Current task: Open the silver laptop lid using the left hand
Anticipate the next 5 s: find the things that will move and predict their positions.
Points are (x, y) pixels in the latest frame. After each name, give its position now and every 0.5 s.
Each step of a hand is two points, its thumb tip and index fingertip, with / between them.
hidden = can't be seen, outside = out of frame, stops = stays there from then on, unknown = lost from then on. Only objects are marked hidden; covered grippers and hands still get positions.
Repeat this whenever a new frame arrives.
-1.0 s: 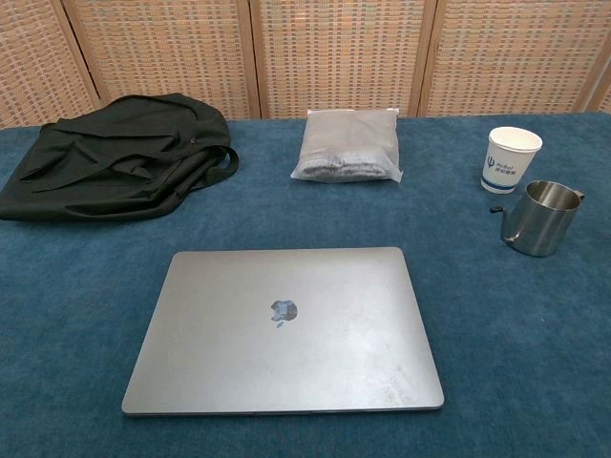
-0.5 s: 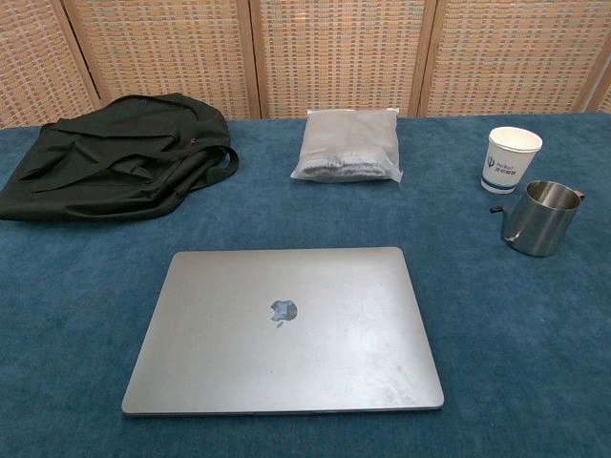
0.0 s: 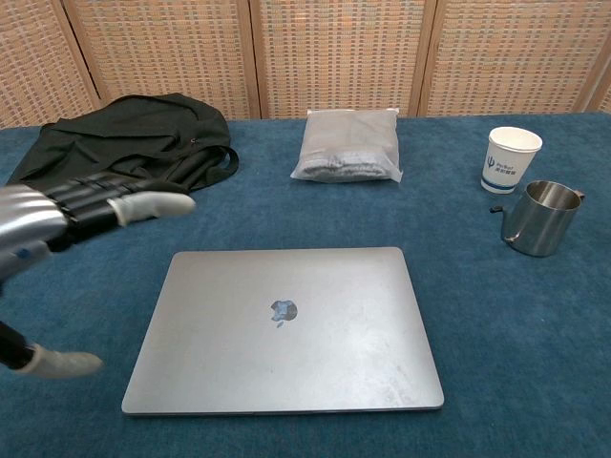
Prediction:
silver laptop: (284, 330) (284, 330) (284, 330) (285, 329) (289, 310) (293, 272) (293, 250) (291, 244) (280, 243) (277, 243) (272, 239)
left robot hand: (100, 364)/(194, 204) (233, 423)/(332, 292) (274, 421)/(372, 302) (293, 421)/(387, 308) (301, 381)/(382, 291) (299, 295)/(357, 214) (295, 241)/(338, 163) (296, 215)/(333, 140) (268, 194)/(307, 119) (266, 193)/(306, 118) (254, 182)/(293, 107)
right robot hand: outside outside outside outside outside outside outside (609, 215)/(567, 196) (546, 246)/(469, 245) (468, 249)/(403, 250) (421, 287)/(365, 290)

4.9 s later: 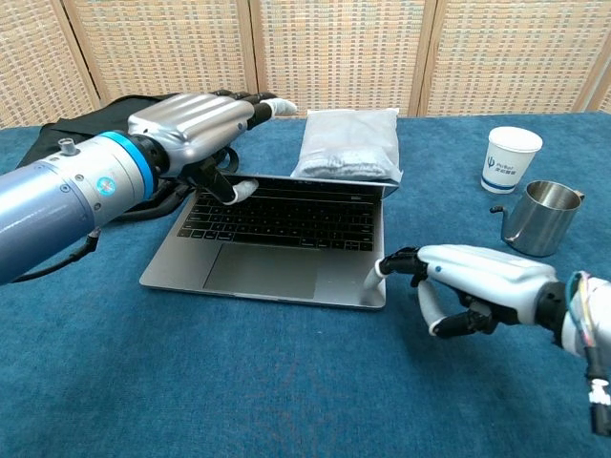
silver laptop: (273, 240) (270, 236) (270, 227) (272, 205) (273, 194) (275, 188) (276, 183) stops
left robot hand: (256, 184)/(295, 109) (247, 173)/(287, 99) (247, 157)/(284, 85) (244, 120)/(273, 51) (236, 99)/(259, 34) (235, 88)/(253, 26) (218, 69)/(231, 9) (208, 76)/(220, 17) (204, 79)/(216, 22) (200, 70)/(212, 13) (194, 62)/(208, 2)
right robot hand: (423, 284)/(368, 286) (411, 300)/(357, 306) (417, 311)/(364, 316) (421, 314)/(369, 320) (416, 316)/(367, 323) (404, 314)/(357, 322) (401, 314)/(355, 322) (400, 314)/(354, 321) (405, 314)/(359, 322) (410, 310)/(363, 317) (410, 301)/(362, 308)

